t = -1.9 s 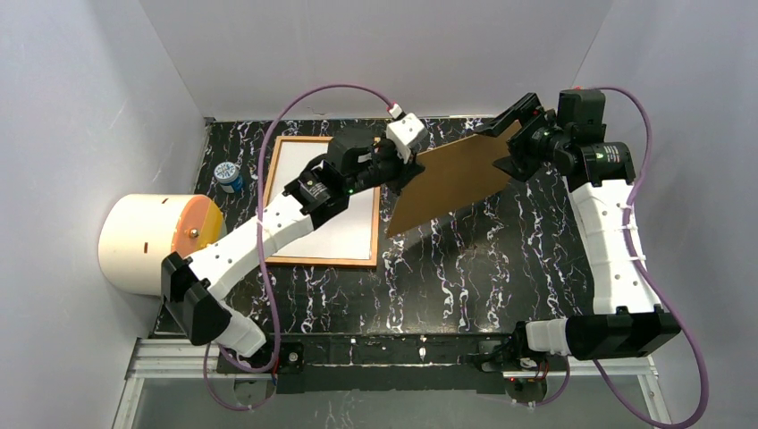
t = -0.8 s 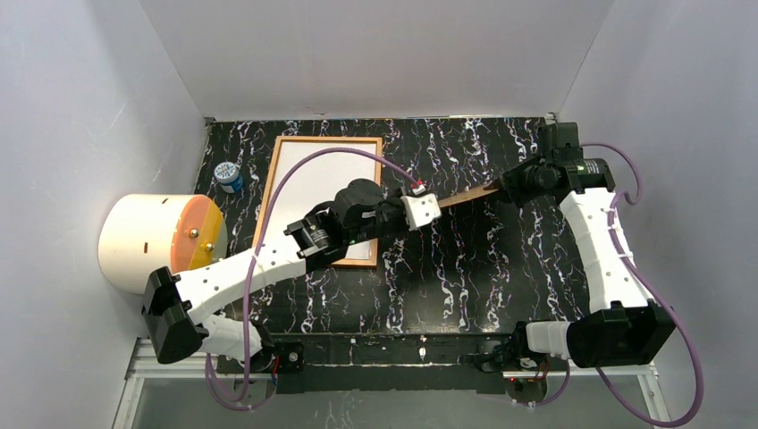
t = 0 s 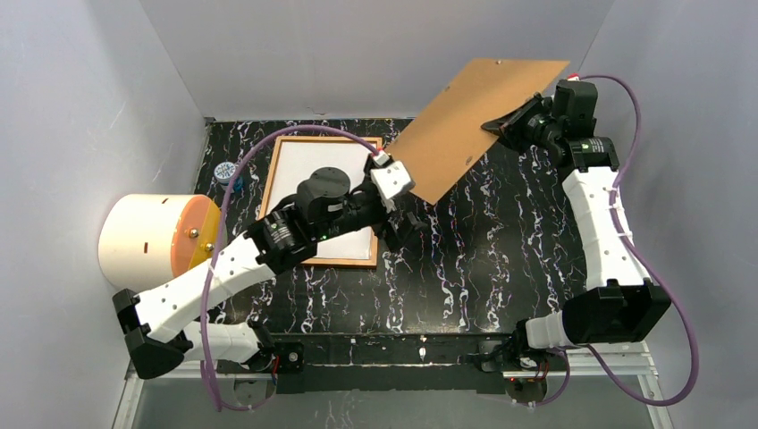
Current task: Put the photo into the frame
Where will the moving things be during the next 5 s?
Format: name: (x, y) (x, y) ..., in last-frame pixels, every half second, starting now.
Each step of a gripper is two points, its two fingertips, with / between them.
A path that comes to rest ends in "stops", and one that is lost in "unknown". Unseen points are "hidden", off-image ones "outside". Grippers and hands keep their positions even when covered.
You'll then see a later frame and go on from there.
brown backing board: (469, 126) (441, 123) (438, 138) (435, 153) (435, 161) (435, 162) (431, 171) (422, 187) (408, 206) (388, 215) (379, 215)
wooden picture frame: (322, 199) (322, 199) (322, 199) (322, 199) (322, 199) (329, 192) (356, 201) (376, 217) stops
robot's left gripper: (405, 186)/(427, 222) (327, 137)/(362, 143) (275, 167)/(299, 161) (258, 202)/(273, 197) (262, 202)/(270, 199) (270, 203)/(274, 201) (306, 204)/(309, 203) (319, 217)/(326, 216) (309, 201)/(324, 195) (308, 200)/(319, 194) (313, 205)/(318, 202)
robot's right gripper: (485, 125)/(485, 125) (469, 123)/(469, 123) (463, 150)/(463, 150) (463, 157)/(463, 157) (465, 156)/(465, 157) (465, 157)/(465, 158) (461, 166)/(461, 167) (455, 178)/(455, 178) (440, 197)/(440, 197) (416, 206)/(416, 206) (410, 203)/(411, 203)

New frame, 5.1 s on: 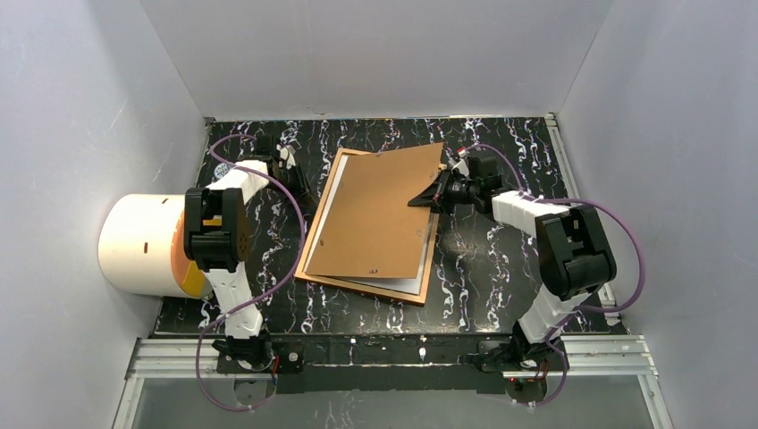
robot's left gripper: (313, 205)/(318, 202) (315, 210)/(319, 207) (315, 210)/(320, 207) (315, 210)/(321, 206) (314, 210)/(321, 206) (312, 211)/(323, 203) (312, 224)/(323, 216) (316, 234)/(323, 229) (313, 241)/(326, 235) (308, 226)/(329, 217) (298, 242)/(311, 236)
robot's right gripper: (409, 203)/(409, 203) (407, 204)/(407, 204) (404, 205)/(411, 214) (403, 206)/(422, 221) (409, 214)/(430, 228) (416, 216)/(439, 228) (422, 230)/(445, 243) (423, 240)/(437, 248) (428, 240)/(446, 248) (423, 211)/(444, 220) (355, 277)/(359, 275)

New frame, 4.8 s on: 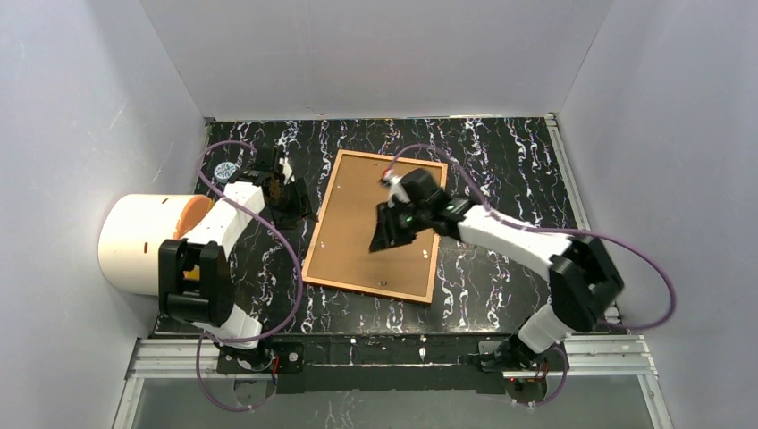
robot's left gripper: (302, 227)/(317, 220) (300, 271)/(309, 266) (300, 278)/(303, 276) (298, 281)/(302, 279) (300, 256)/(311, 250) (312, 261)/(316, 259) (322, 264)/(326, 262) stops
robot's right gripper: (369, 249)/(378, 248) (339, 289)/(342, 287) (333, 285)/(337, 282) (337, 274)/(342, 270) (341, 244)/(352, 240) (358, 229)/(371, 231) (353, 245)/(364, 249) (336, 248)/(345, 250) (324, 246)/(333, 248) stops

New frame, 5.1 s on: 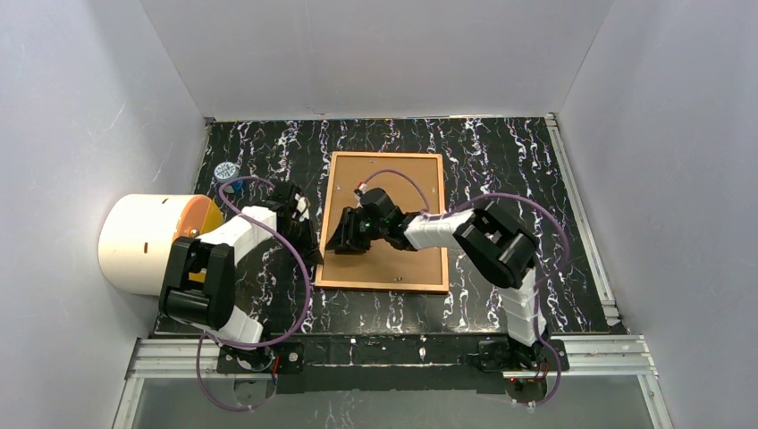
robot's left gripper: (319, 264)/(323, 262) (323, 229)/(335, 224) (325, 220)/(331, 218) (330, 221)/(332, 220) (335, 230)/(337, 229) (335, 230)/(337, 229) (335, 230)/(337, 229) (335, 230)/(337, 229) (335, 232)/(340, 230) stops
robot's right gripper: (326, 245)/(336, 248) (353, 198)/(363, 204) (346, 195)/(356, 200) (343, 191)/(353, 195) (338, 190)/(348, 194) (334, 190)/(343, 194) (332, 190)/(340, 195) (331, 188)/(339, 194) (348, 188)/(356, 197) (398, 210)/(411, 215) (403, 272)/(416, 274)

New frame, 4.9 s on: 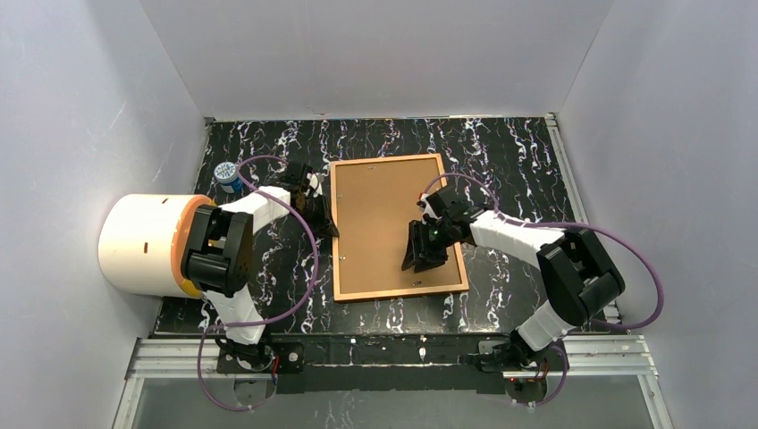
robot's right gripper: (403, 267)/(415, 269) (407, 279)/(418, 279) (406, 285)/(416, 286) (404, 261)/(418, 261) (420, 237)/(436, 240) (426, 241)/(441, 244) (432, 237)/(447, 240) (436, 234)/(451, 238) (437, 238)/(451, 240) (442, 243)/(450, 243) (440, 253)/(452, 254)

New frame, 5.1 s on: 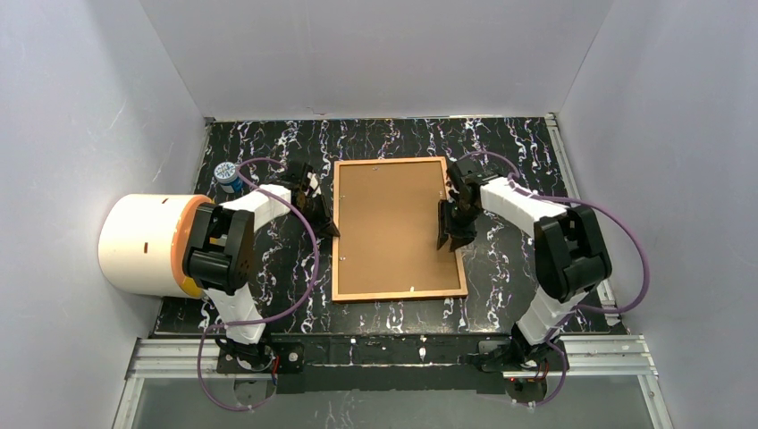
robot's right gripper: (438, 246)/(451, 248) (447, 226)/(469, 231) (451, 244)/(469, 249) (450, 246)/(465, 251) (453, 247)/(462, 250) (436, 202)/(452, 208) (420, 191)/(434, 195) (423, 185)/(435, 187) (427, 187)/(438, 189) (434, 191)/(446, 191) (432, 190)/(446, 191)

